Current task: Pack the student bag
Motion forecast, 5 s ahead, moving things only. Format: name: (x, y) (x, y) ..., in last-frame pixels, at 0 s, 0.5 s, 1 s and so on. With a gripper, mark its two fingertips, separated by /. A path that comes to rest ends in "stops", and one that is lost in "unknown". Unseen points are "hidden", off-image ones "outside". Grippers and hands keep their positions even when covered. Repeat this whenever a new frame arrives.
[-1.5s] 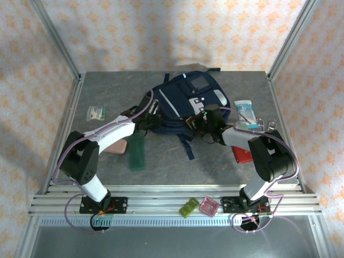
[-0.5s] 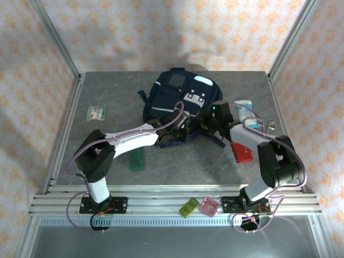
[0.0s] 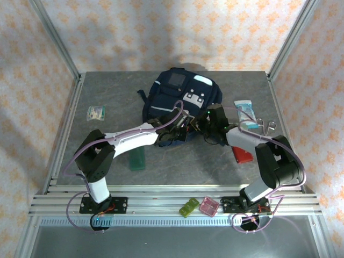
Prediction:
navy blue backpack: (181, 105) (180, 105) (180, 105) (176, 107) (173, 109) (173, 109) (173, 109) (173, 109) (173, 108) stops
left gripper: (188, 128)/(187, 130) (175, 126)/(175, 128) (163, 124)/(163, 127) (171, 127)/(171, 130) (175, 129)/(175, 131) (165, 126)/(165, 129) (164, 128)/(164, 130) (167, 130)/(167, 132) (169, 129)/(169, 132) (170, 128)/(170, 130) (171, 126)/(171, 129)
right gripper: (191, 123)/(192, 121) (193, 118)/(195, 116) (196, 113)/(197, 111) (189, 115)/(190, 114) (183, 118)/(185, 116) (184, 117)/(185, 116) (181, 114)/(183, 113) (175, 121)/(177, 119) (176, 121)/(178, 119) (182, 115)/(184, 113) (185, 113)/(187, 111)

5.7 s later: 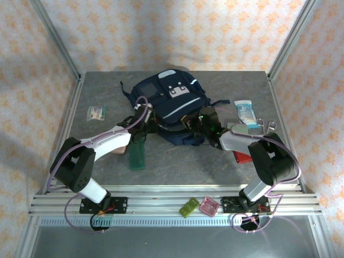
dark green pencil case: (137, 150) (137, 150) (137, 150) (137, 150) (137, 150) (137, 150) (143, 142) (153, 126) (164, 115) (179, 113) (201, 110)
left gripper: (156, 121)/(156, 124) (147, 117)/(147, 119) (148, 121)/(148, 128) (150, 125)/(149, 135) (143, 133)/(148, 143) (133, 141)/(149, 143) (138, 134)/(151, 133) (147, 116)/(159, 115) (158, 106)/(170, 103) (167, 105)/(176, 105) (173, 104)/(177, 111)
right gripper: (181, 119)/(183, 118) (181, 118)/(183, 117) (184, 121)/(187, 117) (187, 125)/(190, 119) (187, 130)/(190, 123) (188, 132)/(190, 126) (187, 132)/(190, 126) (182, 135)/(183, 128) (173, 137)/(175, 130) (180, 132)/(181, 126) (198, 127)/(201, 121)

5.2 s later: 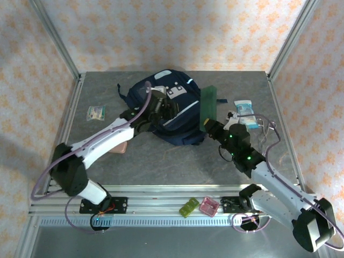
navy blue backpack: (169, 106) (169, 106) (167, 105) (167, 104) (167, 104) (167, 106) (165, 105) (162, 104) (159, 102) stops
dark green pencil case: (208, 109) (216, 112) (215, 113) (215, 114) (214, 117) (195, 121) hidden hidden hidden hidden hidden
left gripper: (175, 103)/(177, 113) (193, 118)/(191, 127) (195, 113)/(194, 119) (192, 104)/(192, 107) (187, 95)/(188, 97) (183, 88)/(185, 90) (180, 93)/(180, 97) (176, 102)/(175, 109) (172, 111)/(170, 121) (161, 109)/(161, 116) (148, 106)/(151, 110)
right gripper: (204, 125)/(207, 119) (211, 127)/(215, 121) (211, 127)/(214, 122) (211, 129)/(215, 124) (210, 131)/(214, 126) (196, 131)/(199, 126) (185, 128)/(188, 123) (178, 124)/(180, 118) (170, 120)/(171, 114) stops

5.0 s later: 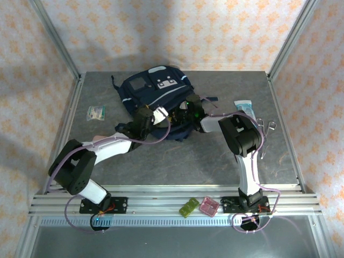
navy blue backpack: (159, 102) (158, 104) (159, 106) (161, 108) stops
left gripper: (147, 106)/(150, 110) (146, 100)/(149, 102) (147, 97)/(149, 99) (148, 97)/(150, 99) (151, 99)/(153, 101) (152, 101)/(154, 102) (151, 103)/(153, 105) (131, 110)/(136, 117) (119, 120)/(117, 135) (117, 129)/(101, 151) (115, 129)/(99, 152)
right gripper: (168, 119)/(170, 114) (164, 117)/(166, 111) (163, 116)/(166, 108) (164, 115)/(166, 106) (166, 116)/(168, 106) (172, 124)/(174, 115) (176, 131)/(178, 123) (173, 138)/(174, 130) stops

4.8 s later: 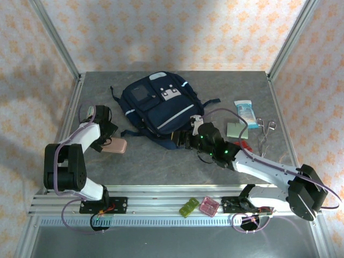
pale pink case: (109, 145) (109, 145) (109, 145) (114, 137) (145, 122) (161, 116) (197, 113) (219, 117) (221, 118) (221, 119) (216, 123)
left gripper: (116, 128)/(100, 151) (114, 131)/(98, 154) (113, 134)/(98, 155) (115, 127)/(106, 143) (146, 111)/(136, 126) (161, 104)/(150, 117) (168, 96)/(167, 109) (190, 116)/(188, 126) (194, 119)/(192, 127) (192, 114)/(192, 117) (186, 90)/(187, 92)
right gripper: (171, 140)/(173, 132) (172, 139)/(174, 131) (173, 138)/(175, 130) (171, 141)/(172, 132) (163, 138)/(165, 130) (163, 132)/(166, 124) (192, 127)/(196, 121) (211, 128)/(216, 122) (214, 130)/(219, 124) (213, 130)/(218, 124) (210, 133)/(214, 127)

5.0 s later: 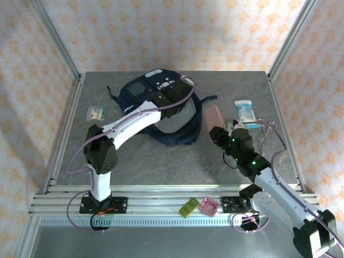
navy blue backpack: (162, 106) (165, 109) (165, 111) (167, 114) (167, 114) (168, 113) (169, 113) stops
pale pink case: (216, 123) (192, 119) (177, 109) hidden (177, 109) hidden hidden hidden hidden hidden hidden
left gripper: (186, 90)/(187, 92) (185, 86)/(186, 88) (183, 86)/(184, 88) (184, 90)/(185, 92) (184, 90)/(185, 92) (184, 92)/(185, 94) (192, 95)/(193, 99) (175, 106)/(174, 117) (153, 111)/(153, 124) (150, 110)/(151, 121) (145, 106)/(149, 114)
right gripper: (210, 133)/(214, 127) (190, 126)/(194, 119) (178, 110)/(181, 104) (180, 110)/(183, 104) (181, 111)/(184, 104) (179, 109)/(182, 102) (190, 117)/(194, 110) (196, 134)/(199, 127) (190, 133)/(193, 127) (189, 133)/(192, 126) (185, 137)/(188, 130)

